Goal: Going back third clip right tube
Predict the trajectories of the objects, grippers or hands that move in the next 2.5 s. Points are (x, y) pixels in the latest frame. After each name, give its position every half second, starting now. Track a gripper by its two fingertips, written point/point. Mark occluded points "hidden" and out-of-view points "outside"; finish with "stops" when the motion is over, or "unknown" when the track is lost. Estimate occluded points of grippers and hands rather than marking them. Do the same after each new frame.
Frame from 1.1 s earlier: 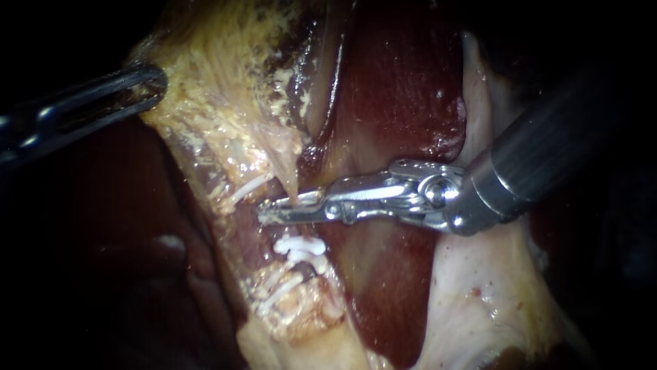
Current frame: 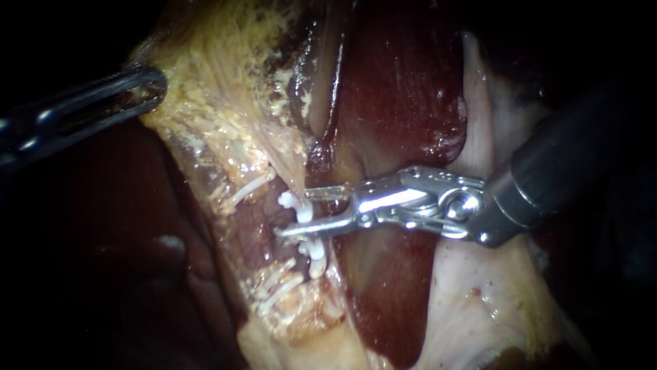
white surgical clip: (297, 206) (293, 207) (292, 207) (292, 208) (300, 208) (312, 208)
yellowish gallbladder tissue: (236, 103) (237, 103) (238, 105) (240, 106) (253, 109) (271, 113)
left gripper: (164, 77)/(162, 94) (167, 79)/(165, 95) (167, 79)/(165, 96) (168, 80)/(166, 96) (188, 86)/(187, 102) (217, 96)/(218, 110)
right gripper: (304, 193)/(276, 234) (290, 189)/(275, 234) (314, 173)/(303, 221) (354, 171)/(354, 237) (380, 167)/(386, 240) (381, 164)/(388, 238)

